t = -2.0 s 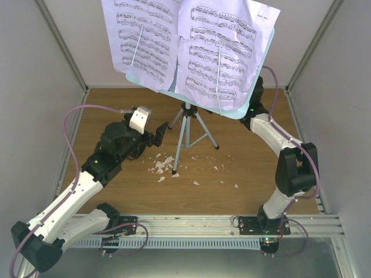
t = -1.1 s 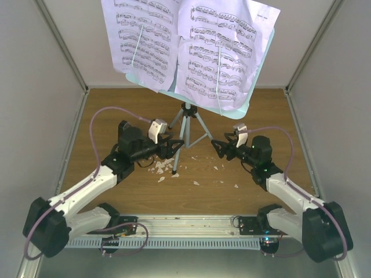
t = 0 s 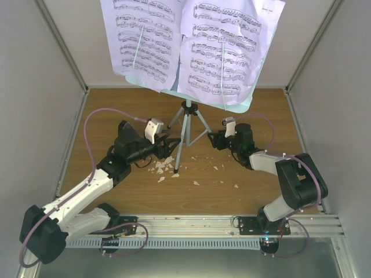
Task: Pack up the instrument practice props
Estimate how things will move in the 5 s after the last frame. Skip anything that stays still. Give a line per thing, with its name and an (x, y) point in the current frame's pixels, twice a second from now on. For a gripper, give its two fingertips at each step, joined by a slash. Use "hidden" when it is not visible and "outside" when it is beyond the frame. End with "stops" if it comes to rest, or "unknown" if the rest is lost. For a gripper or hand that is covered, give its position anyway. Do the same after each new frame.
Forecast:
light blue music stand: (195, 67) (197, 62) (197, 61) (189, 60) (191, 59) (194, 58) stops
lilac sheet of music: (225, 46) (230, 40) (231, 39) (222, 39) (224, 40) (229, 38) (231, 35) (231, 34) (231, 34) (230, 35) (229, 37)
robot's left gripper: (171, 132)/(180, 140) (159, 132)/(171, 140) (144, 112)/(163, 124) (162, 77)/(175, 95) (179, 77)/(191, 89) (180, 77)/(191, 87) (183, 77)/(194, 85) (181, 78)/(193, 84) (189, 77)/(197, 83) (196, 77)/(197, 78) (196, 77)/(196, 78)
robot's right gripper: (209, 134)/(219, 132) (210, 128)/(221, 125) (224, 122)/(242, 118) (254, 92)/(276, 88) (245, 92)/(260, 80) (232, 87)/(242, 76) (223, 75)/(232, 68) (224, 73)/(233, 67) (224, 73)/(232, 67) (226, 70)/(229, 67) (227, 69)/(227, 68)

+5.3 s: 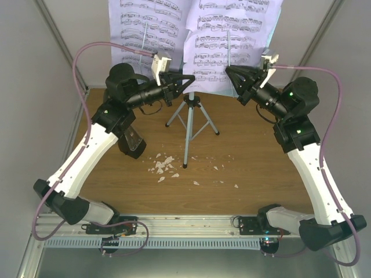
lilac sheet of music: (228, 38) (184, 53) (175, 102) (187, 154) (197, 177) (221, 176) (244, 173) (251, 177) stops
robot's left gripper: (193, 77)/(194, 77) (162, 90)/(162, 90) (160, 149)/(160, 149) (167, 181)/(167, 181) (176, 194)/(176, 194) (203, 181)/(204, 181) (229, 179)/(229, 180) (221, 174)/(230, 182) (182, 145)/(198, 156) (147, 114)/(163, 122) (130, 83)/(145, 93)
robot's right gripper: (227, 69)/(227, 68) (224, 71)/(232, 65) (225, 88)/(241, 72) (230, 101)/(251, 90) (239, 102)/(263, 96) (243, 103)/(267, 98) (246, 103)/(271, 98) (246, 104)/(271, 100) (236, 110)/(259, 101) (210, 130)/(223, 111) (178, 103)/(195, 85)

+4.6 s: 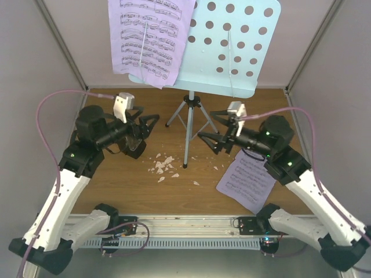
lilac sheet of music: (150, 36) (150, 36) (150, 34) (150, 32) (149, 32) (148, 34) (146, 34) (147, 34) (147, 34) (148, 34) (187, 27)
robot's left gripper: (143, 108)/(158, 116) (128, 80)/(142, 89) (133, 65)/(143, 71) (139, 58)/(145, 63) (141, 56)/(147, 61) (141, 56)/(146, 60) (138, 53)/(144, 58) (131, 50)/(142, 56) (142, 53)/(146, 55) stops
robot's right gripper: (198, 134)/(210, 114) (174, 89)/(192, 73) (174, 66)/(192, 58) (172, 60)/(187, 54) (170, 57)/(184, 52) (167, 55)/(179, 50) (169, 53)/(177, 49) (174, 49)/(174, 49) (175, 49)/(175, 49) (175, 49)/(175, 48) (185, 55)/(186, 55)

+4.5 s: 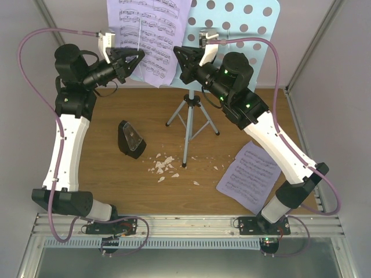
lilac sheet of music: (148, 34) (189, 27) (222, 32) (211, 77) (195, 131) (208, 153) (229, 160) (235, 165) (230, 163) stops
robot's left gripper: (144, 53)/(144, 54) (143, 54)/(144, 54) (140, 52)/(148, 58) (126, 74)/(143, 87) (142, 130)/(153, 140) (142, 141)/(154, 147) (141, 142)/(153, 147) (141, 142)/(153, 147) (141, 143)/(153, 148) (137, 125)/(151, 131) (124, 108)/(143, 115)
robot's right gripper: (175, 49)/(175, 48) (187, 55)/(187, 55) (238, 57)/(238, 56) (234, 102)/(234, 102) (207, 153)/(207, 153) (222, 157)/(222, 157) (242, 163)/(242, 163) (252, 169)/(253, 169) (247, 161)/(269, 171) (238, 136)/(253, 146) (216, 120)/(221, 128)

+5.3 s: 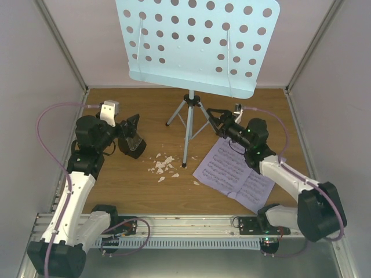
light blue music stand: (195, 58) (195, 58) (195, 58) (195, 58) (195, 58) (195, 58) (196, 58) (196, 58) (201, 57) (208, 55) (209, 54)
robot's right gripper: (207, 110)/(209, 118) (199, 103)/(199, 110) (196, 103)/(197, 107) (196, 104)/(197, 107) (197, 103)/(197, 105) (197, 103)/(198, 104) (197, 105)/(199, 104) (197, 105)/(199, 103) (198, 103)/(200, 101) (206, 100)/(208, 97) (202, 106)/(219, 91)

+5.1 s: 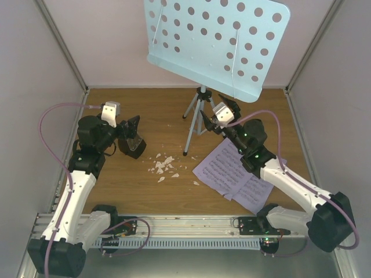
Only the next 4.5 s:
robot's left gripper: (117, 112)/(139, 117) (118, 112)/(139, 117) (118, 112)/(139, 117) (118, 112)/(139, 117) (119, 112)/(140, 118) (119, 112)/(140, 118) (119, 112)/(141, 118) (120, 112)/(142, 118) (134, 116)/(150, 124) (175, 124)/(185, 132)
robot's right gripper: (201, 111)/(219, 95) (211, 127)/(225, 122) (210, 102)/(210, 112) (209, 96)/(207, 106) (208, 97)/(207, 102) (208, 98)/(208, 100) (208, 97)/(209, 98) (205, 99)/(211, 98) (218, 117)/(234, 112) (231, 96)/(241, 92)

